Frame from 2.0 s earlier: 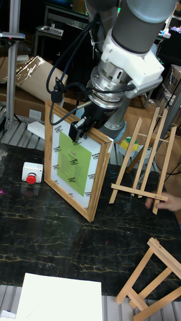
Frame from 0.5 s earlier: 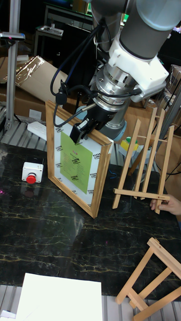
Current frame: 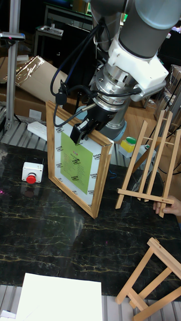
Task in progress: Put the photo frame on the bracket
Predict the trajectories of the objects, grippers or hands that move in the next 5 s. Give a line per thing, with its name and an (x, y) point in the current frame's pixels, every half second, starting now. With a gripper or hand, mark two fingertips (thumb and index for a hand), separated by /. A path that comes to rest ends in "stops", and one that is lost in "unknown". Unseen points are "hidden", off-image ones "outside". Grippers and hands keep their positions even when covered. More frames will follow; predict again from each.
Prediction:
wooden photo frame: (76, 160) (76, 162) (76, 164) (77, 165) (77, 166) (73, 164) (70, 161) (66, 158) (64, 167) (72, 172) (72, 172)
wooden slatted easel: (152, 165) (152, 165) (152, 165) (152, 165) (152, 165) (151, 164) (150, 164) (149, 163) (152, 168) (137, 162) (110, 153)
white box with red button: (33, 173) (33, 173) (33, 173) (33, 173) (33, 173) (31, 172) (29, 172) (27, 171) hidden (27, 171) (23, 170)
black two-finger gripper: (85, 140)/(88, 138) (85, 142)/(88, 140) (86, 145)/(89, 143) (88, 147)/(90, 145) (89, 149)/(91, 147) (87, 144)/(89, 142) (85, 140)/(87, 138) (82, 135)/(85, 133) (82, 139)/(84, 137) (87, 144)/(89, 142) (87, 144)/(89, 142)
person's right hand: (163, 211)/(155, 205) (163, 211)/(155, 205) (163, 211)/(155, 205) (163, 211)/(155, 205) (163, 211)/(155, 205) (163, 209)/(155, 204) (163, 207)/(156, 204) (162, 206)/(156, 203) (168, 209)/(162, 208) (154, 200)/(148, 201) outside

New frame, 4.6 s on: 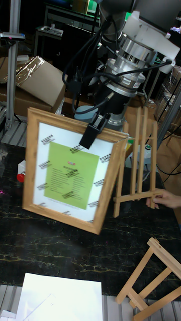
wooden photo frame: (72, 172) (72, 172) (72, 172) (71, 171) (67, 170) (64, 168) (61, 153) (60, 142) (62, 140) (63, 138) (67, 136)
wooden slatted easel: (137, 162) (103, 151) (69, 140) (54, 135) (50, 135) (45, 134) stops
white box with red button: (27, 171) (22, 170) (16, 170) (12, 169) (7, 168) (2, 167) stops
wooden A-frame easel: (156, 280) (154, 280) (153, 280) (153, 280) stops
black two-finger gripper: (87, 144)/(89, 142) (87, 144)/(89, 142) (87, 144)/(89, 142) (86, 143)/(88, 141) (85, 140)/(87, 138) (84, 137)/(85, 135) (84, 122)/(84, 121) (84, 111)/(85, 109) (85, 108)/(86, 106) (86, 105)/(87, 104) (88, 103)/(89, 101)
person's right hand: (154, 200)/(148, 201) outside outside outside outside (81, 186)/(75, 181) (101, 192)/(94, 188) (121, 197)/(115, 195) (133, 200)/(128, 198) (145, 203)/(142, 202) (147, 203)/(144, 203)
person's left hand: outside outside (180, 247)/(177, 250) (180, 247)/(177, 250) (180, 247)/(177, 250) (180, 247)/(177, 250) (180, 247)/(177, 250) (178, 245)/(175, 248) (176, 241)/(171, 245) (173, 238)/(168, 241) (173, 237)/(168, 240)

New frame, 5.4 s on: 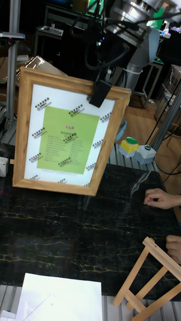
wooden photo frame: (70, 135) (67, 128) (65, 120) (62, 113) (64, 111) (66, 110) (71, 109) (81, 109) (89, 115) (98, 121) (100, 126)
wooden slatted easel: (45, 134) (45, 134) (45, 134) (45, 134) (53, 137) (61, 140) (68, 143) (76, 146) (83, 151) (90, 156) (94, 159)
black two-finger gripper: (90, 101)/(91, 99) (87, 93)/(88, 92) (84, 86)/(85, 84) (81, 78)/(82, 76) (83, 76)/(84, 75) (85, 75)/(86, 73) (91, 74)/(91, 72) (101, 74)/(101, 72) (109, 80)/(110, 78) (117, 86)/(118, 84) (119, 92)/(120, 90)
person's right hand: (147, 203)/(144, 203) (137, 199)/(131, 196) (126, 195)/(118, 189) (116, 191)/(105, 183) (101, 190)/(93, 184) (87, 188)/(81, 184) (84, 189)/(79, 186) (92, 193)/(87, 190) (99, 200)/(94, 197) (106, 206)/(100, 203) (110, 210)/(103, 206)

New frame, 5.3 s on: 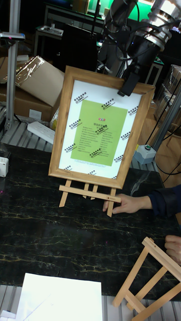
wooden photo frame: (101, 129) (103, 131) (105, 134) (103, 135) (96, 135) (97, 134) (99, 135) (99, 137) (97, 139) (96, 139) (96, 140)
wooden slatted easel: (95, 160) (95, 161) (90, 160) (87, 159) (91, 160) (93, 163) (88, 162) (86, 162) stops
black two-finger gripper: (121, 95)/(121, 93) (123, 98)/(123, 97) (125, 101)/(125, 99) (123, 102)/(123, 101) (116, 102)/(116, 100) (117, 102)/(117, 100) (120, 103)/(120, 101) (119, 104)/(119, 103) (117, 106)/(117, 104) (116, 107)/(116, 105) (115, 107)/(116, 105)
person's right hand: (113, 212)/(105, 208) (112, 213)/(105, 210) (106, 212)/(100, 208) (103, 211)/(97, 207) (107, 212)/(100, 210) (110, 213)/(103, 211) (105, 213)/(98, 211) (106, 213)/(97, 210) (108, 213)/(97, 208) (139, 215)/(132, 214) (157, 216)/(153, 217)

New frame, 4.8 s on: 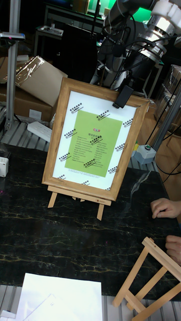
black two-finger gripper: (115, 107)/(116, 105) (115, 107)/(116, 105) (114, 109)/(116, 104) (113, 110)/(116, 102) (112, 112)/(116, 100) (114, 107)/(115, 96) (115, 103)/(113, 93) (115, 99)/(114, 91) (114, 95)/(114, 90) (118, 92)/(121, 87) (124, 89)/(133, 82)

